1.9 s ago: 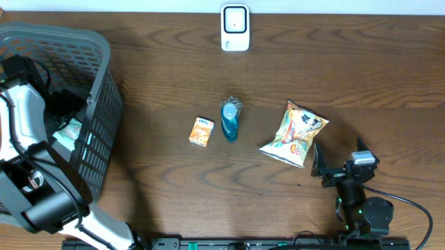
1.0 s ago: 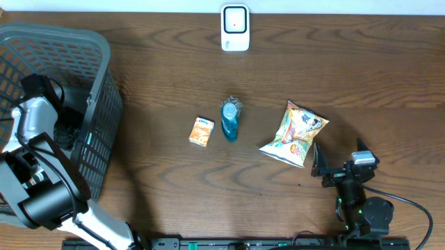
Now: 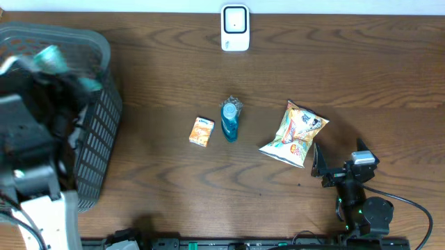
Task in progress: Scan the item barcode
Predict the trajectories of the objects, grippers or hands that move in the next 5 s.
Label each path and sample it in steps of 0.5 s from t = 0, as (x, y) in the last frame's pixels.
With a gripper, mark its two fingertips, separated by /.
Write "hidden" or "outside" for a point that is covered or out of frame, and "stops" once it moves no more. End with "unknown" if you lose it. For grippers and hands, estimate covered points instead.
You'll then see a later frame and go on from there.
teal wipes packet: (65, 69) (131, 91) (170, 112) (170, 116) stops
robot's left gripper: (66, 82)/(74, 73) (161, 88)/(172, 85) (162, 114)/(171, 113) (160, 114)/(179, 118) (152, 87)/(181, 90) (16, 99)/(54, 68) outside/(15, 144) (14, 190)/(41, 162) (20, 193)/(46, 166) (23, 195)/(47, 167) (34, 185)/(55, 157)

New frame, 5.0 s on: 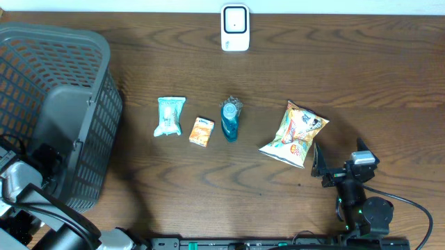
robot's left gripper: (34, 185)/(55, 157) (32, 189)/(51, 160) (35, 184)/(47, 166) (38, 188)/(50, 169) (0, 164)/(12, 142) (22, 99)/(37, 86) (144, 102)/(161, 98) (192, 141)/(212, 140) (216, 155)/(235, 156) (201, 136)/(231, 139) (146, 35)/(201, 37)

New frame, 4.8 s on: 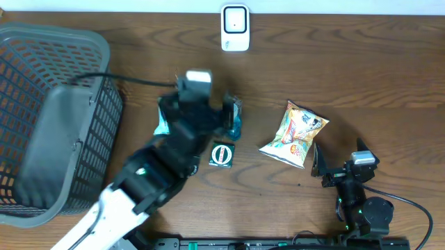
robot's left gripper: (181, 82)/(225, 86) (106, 22)/(161, 33) (102, 42)/(149, 64) (22, 104)/(106, 120) (26, 140)/(102, 149) outside/(63, 135) outside/(44, 208) outside/(59, 198) (32, 162)/(100, 154) (93, 132)/(143, 136) (115, 133)/(156, 137)

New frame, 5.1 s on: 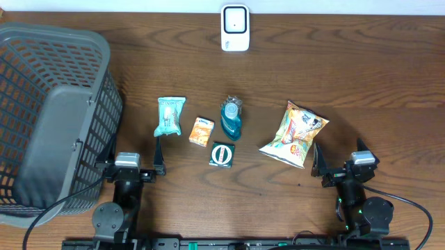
robot's left gripper: (116, 134)/(156, 137) (121, 138)/(159, 141) stops
robot's right gripper: (317, 143)/(355, 139) (317, 143)/(355, 139) (317, 143)/(355, 139) (319, 142)/(358, 137) (292, 162)/(306, 149) (305, 146)/(323, 149) (280, 118)/(311, 131) (279, 129)/(306, 138) (294, 138)/(296, 139) (280, 131)/(281, 131) (285, 135)/(285, 136)

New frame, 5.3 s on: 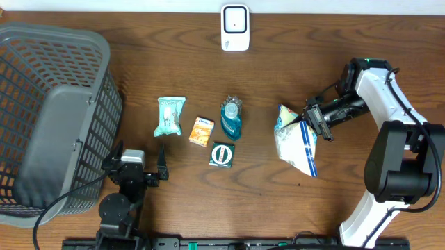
colourful snack bag: (296, 141) (295, 140) (298, 126) (305, 103) (268, 47) (243, 24) (234, 17) (285, 33) (379, 48) (415, 77) hidden
robot's right gripper: (284, 133)/(285, 134) (284, 132)/(284, 133) (286, 132)/(286, 133) (304, 86)/(304, 87) (267, 36)/(267, 36) (252, 0)/(253, 1) outside (270, 20)/(270, 21) (385, 31)/(386, 31) outside outside

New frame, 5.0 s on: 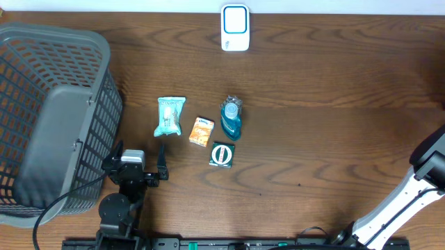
blue mouthwash bottle: (232, 119) (232, 119) (232, 119) (232, 119) (232, 119) (232, 119) (234, 119) (245, 119) (249, 116) (252, 113) (254, 114)
robot's right gripper: outside (399, 60)/(437, 69) (272, 65)/(304, 63) (230, 92)/(260, 84) (212, 111)/(242, 96) (215, 116)/(242, 101) (224, 115)/(236, 109) (239, 111)/(249, 111) (254, 104)/(262, 110) (259, 99)/(265, 109) (258, 98)/(265, 109)

